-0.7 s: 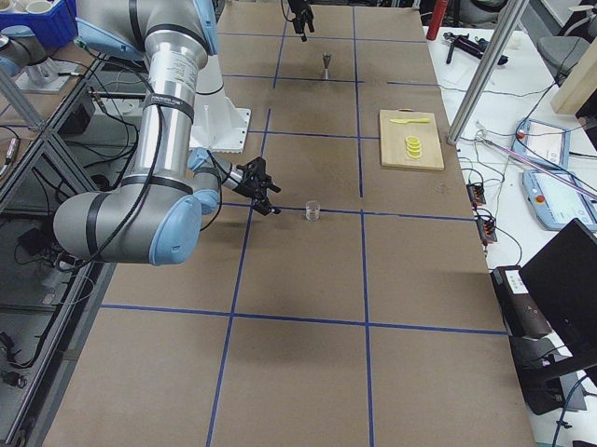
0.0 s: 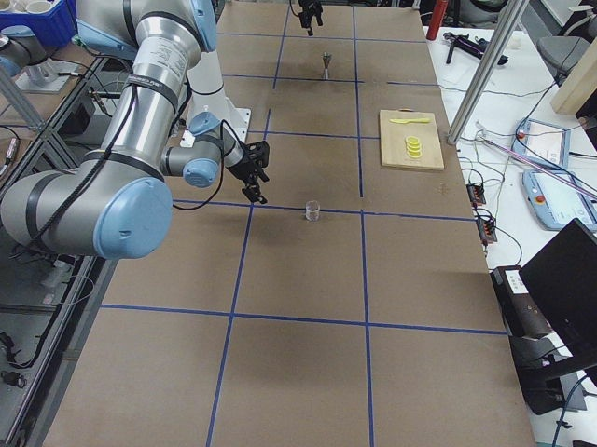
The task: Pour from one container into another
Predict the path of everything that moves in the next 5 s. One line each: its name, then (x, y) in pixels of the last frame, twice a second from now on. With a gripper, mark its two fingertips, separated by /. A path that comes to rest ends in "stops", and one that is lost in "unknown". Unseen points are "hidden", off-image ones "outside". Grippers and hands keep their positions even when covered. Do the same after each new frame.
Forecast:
robot's left gripper: (317, 30)/(308, 40) (330, 25)/(320, 34) (345, 15)/(336, 24) outside/(349, 6) outside/(346, 2) outside/(338, 8) outside/(337, 7) outside stops
robot's right gripper: (268, 183)/(266, 203) (280, 179)/(280, 201) (296, 180)/(299, 203) (308, 199)/(313, 225) (316, 221)/(320, 248) (315, 237)/(318, 265) (316, 245)/(317, 274) (316, 253)/(314, 283) (317, 269)/(314, 301) (329, 291)/(326, 324) (333, 289)/(330, 323)

